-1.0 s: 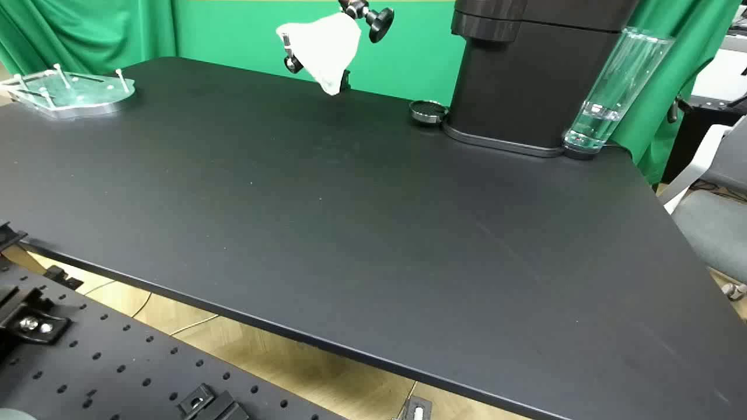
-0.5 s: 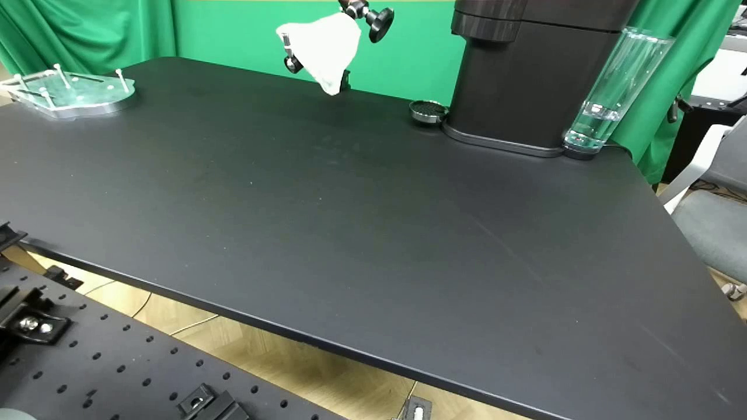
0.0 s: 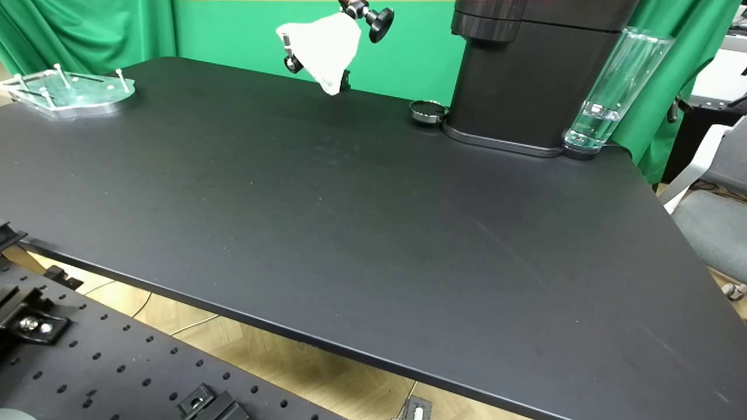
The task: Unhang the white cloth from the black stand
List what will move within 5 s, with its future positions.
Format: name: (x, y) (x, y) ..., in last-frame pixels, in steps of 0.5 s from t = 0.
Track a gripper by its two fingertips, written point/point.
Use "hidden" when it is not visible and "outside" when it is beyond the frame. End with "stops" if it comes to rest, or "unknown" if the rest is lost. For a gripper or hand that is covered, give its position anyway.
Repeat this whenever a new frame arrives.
black robot gripper: outside outside (268, 6)/(328, 10) (273, 7)/(327, 14) (279, 15)/(328, 24) (286, 33)/(334, 44) (294, 51)/(341, 63) (295, 36)/(339, 46) (302, 37)/(332, 48) (311, 39)/(320, 46) (313, 37)/(319, 42)

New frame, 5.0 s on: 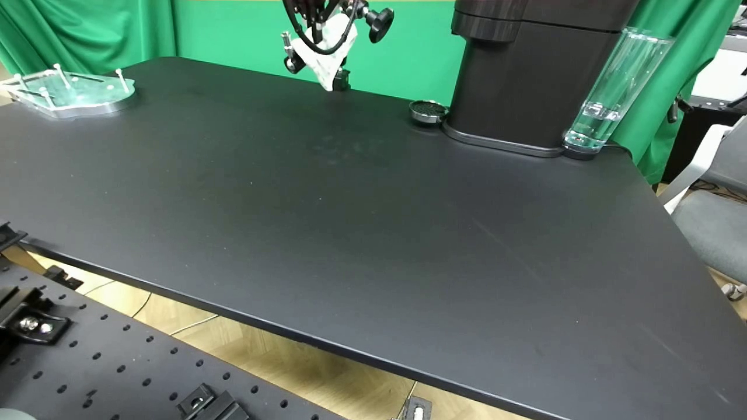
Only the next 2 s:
white cloth: (326, 49) (329, 48) (326, 49) (318, 126) (314, 161)
black robot gripper: (313, 37)/(319, 42) (317, 30)/(322, 34) (315, 27)/(319, 31) (302, 36)/(328, 41) (296, 43)/(347, 44)

